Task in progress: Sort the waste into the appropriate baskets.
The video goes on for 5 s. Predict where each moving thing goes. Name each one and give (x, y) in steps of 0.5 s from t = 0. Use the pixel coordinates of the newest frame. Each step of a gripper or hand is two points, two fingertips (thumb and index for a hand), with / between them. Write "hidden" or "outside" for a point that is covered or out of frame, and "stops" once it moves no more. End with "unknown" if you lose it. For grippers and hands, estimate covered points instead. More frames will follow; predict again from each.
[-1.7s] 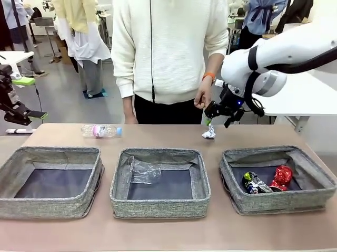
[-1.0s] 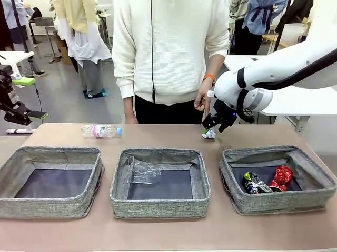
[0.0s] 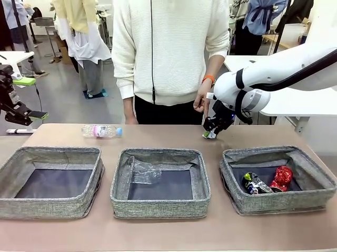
crumpled white paper: (210, 133) (210, 133) (211, 133) (220, 119) (213, 114) (183, 120) (157, 99) (168, 64) (165, 57) (165, 57) (165, 47)
hand on the left: (138, 130)/(134, 136) (138, 130)/(134, 136) (138, 130)/(133, 136) (136, 131)/(132, 137) (130, 132)/(125, 138) (129, 132)/(125, 138) (130, 132)/(126, 138) (140, 131)/(135, 137) (148, 131)/(144, 137) (146, 131)/(142, 137) (143, 131)/(139, 137)
hand on the right: (194, 107)/(205, 120) (195, 107)/(206, 121) (194, 108)/(206, 121) (191, 111)/(190, 117) (192, 127)/(194, 132) (192, 131)/(196, 137) (193, 130)/(197, 137) (196, 131)/(200, 137) (206, 132)/(210, 138) (205, 132)/(209, 139) (202, 132)/(205, 138)
robot's right gripper: (213, 135)/(206, 135) (211, 134)/(208, 134) (211, 135)/(209, 135) (224, 125)/(222, 123) (208, 117)/(206, 115) (181, 123)/(179, 121) (160, 99)/(156, 98) (169, 66)/(165, 66) (167, 58)/(162, 58) (166, 58)/(162, 58) (166, 42)/(162, 42)

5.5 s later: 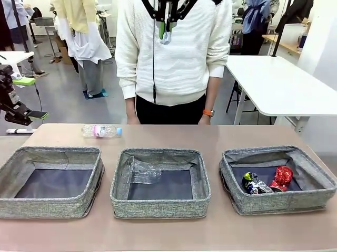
crumpled white paper: (165, 37) (165, 37) (165, 37) (165, 37) (165, 37) (152, 48) (119, 74) (89, 100) (67, 127) (56, 145) (68, 189)
hand on the left: (140, 131)/(136, 137) (141, 130)/(136, 136) (148, 119)/(144, 123) (124, 112)/(116, 117) (107, 115)/(90, 123) (103, 128)/(75, 137) (101, 129)/(73, 138) (100, 130)/(72, 139) (99, 131)/(72, 140) (101, 131)/(74, 140) (102, 130)/(75, 139)
robot's left gripper: (32, 85)/(44, 115) (32, 85)/(44, 115) (32, 85)/(44, 115) (32, 85)/(44, 115) (32, 85)/(44, 115) (32, 85)/(44, 115) (34, 94)/(41, 120) outside outside stops
robot's right gripper: (166, 39)/(162, 39) (166, 39)/(162, 39) (166, 39)/(162, 39) (166, 39)/(162, 39) (166, 39)/(162, 39) (166, 39)/(162, 39) (159, 42)/(155, 42) (77, 119)/(74, 120) (61, 137)/(59, 138) (61, 140)/(48, 151) (66, 135)/(48, 151)

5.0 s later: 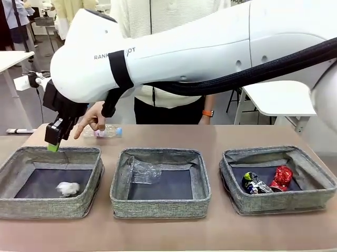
crumpled white paper: (68, 189) (59, 189) (53, 190) stops
hand on the left: (102, 130)/(75, 139) (104, 123)/(86, 130) (117, 121)/(108, 126) (131, 127)/(126, 130) (124, 131)/(120, 137) (126, 131)/(121, 138) (132, 132)/(127, 138) (140, 132)/(135, 138) (142, 132)/(137, 138) stops
hand on the right: (199, 132)/(202, 138) (195, 131)/(199, 138) (189, 131)/(192, 137) (182, 130)/(186, 137) (182, 130)/(186, 136) (185, 129)/(188, 136) (191, 130)/(195, 137) (197, 131)/(201, 138) stops
robot's left gripper: outside outside outside outside outside outside outside outside (4, 123)/outside (9, 118)/(4, 146) (8, 117)/(3, 144)
robot's right gripper: (66, 135)/(48, 151) (69, 134)/(51, 150) (74, 119)/(54, 131) (139, 87)/(117, 88) (182, 101)/(161, 100) (228, 95)/(223, 74) (220, 98)/(217, 73) (276, 121)/(283, 88) (333, 131)/outside (321, 134)/outside (321, 134)/outside

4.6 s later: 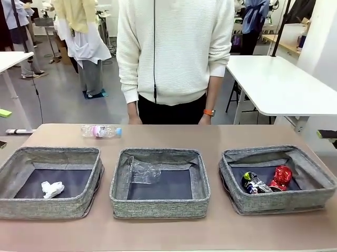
hand on the left: (142, 132)/(137, 138) (143, 129)/(138, 135) (143, 115)/(137, 121) (131, 108)/(119, 117) (124, 105)/(107, 115) (125, 105)/(108, 115) (125, 104)/(110, 115) (126, 104)/(112, 115) (127, 104)/(113, 116) stops
robot's left gripper: (8, 118)/(4, 145) (8, 117)/(3, 144) (8, 117)/(3, 144) (8, 117)/(3, 144) (9, 117)/(5, 144) (70, 112)/(61, 118) (88, 117)/(81, 106) (88, 119)/(82, 110) (78, 133)/(83, 120) (93, 129)/(97, 115) (96, 136)/(100, 123)

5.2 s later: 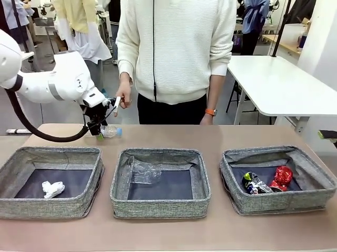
clear plastic bottle with blue cap: (101, 131) (101, 134) (99, 133) (88, 129) (61, 110) (60, 110) (81, 104) (114, 81) (148, 62) (163, 56) (162, 46)
hand on the left: (128, 106)/(115, 117) (128, 106)/(116, 117) (129, 107)/(116, 118) (129, 108)/(120, 118) (129, 118)/(130, 122) (123, 124)/(118, 130) (121, 125)/(116, 131) (121, 127)/(116, 132) (123, 128)/(118, 134) (128, 129)/(123, 135) (133, 129)/(128, 135)
hand on the right: (200, 131)/(204, 138) (200, 131)/(204, 138) (200, 131)/(204, 138) (199, 131)/(203, 137) (192, 130)/(196, 137) (184, 129)/(187, 135) (182, 129)/(186, 135) (183, 128)/(186, 134) (185, 129)/(188, 135) (189, 130)/(193, 137) (195, 132)/(199, 138)
robot's left gripper: (99, 138)/(104, 126) (101, 138)/(103, 136) (101, 137)/(102, 136) (92, 136)/(93, 133) (63, 111)/(59, 110) (76, 113)/(68, 114) (78, 116)/(70, 117) (121, 85)/(112, 86) (158, 68)/(150, 69) (166, 60)/(158, 62) (167, 60)/(158, 62)

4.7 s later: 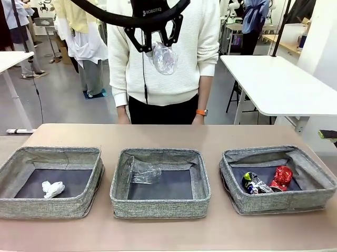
clear plastic bottle with blue cap: (164, 58) (161, 39) (162, 39) (162, 39) (162, 39) (162, 39) (162, 39) (166, 47) (174, 76) (179, 119) (183, 155)
hand on the left: (130, 129)/(125, 135) (134, 129)/(129, 135) (137, 129)/(131, 135) (137, 129)/(132, 135) (143, 122)/(144, 125) (161, 125)/(157, 136) (165, 130)/(158, 143) (164, 133)/(156, 146) (164, 132)/(156, 146) (163, 131)/(155, 145) (162, 129)/(154, 143)
hand on the right: (192, 131)/(195, 138) (197, 133)/(201, 139) stops
robot's left gripper: (166, 63)/(158, 65) (166, 49)/(157, 51) (165, 44)/(156, 46) (165, 45)/(157, 47) (165, 45)/(157, 47) (165, 45)/(157, 47) (165, 45)/(157, 47) (165, 45)/(157, 47) (185, 109)/(177, 111) (180, 158)/(173, 158) (196, 148)/(169, 150)

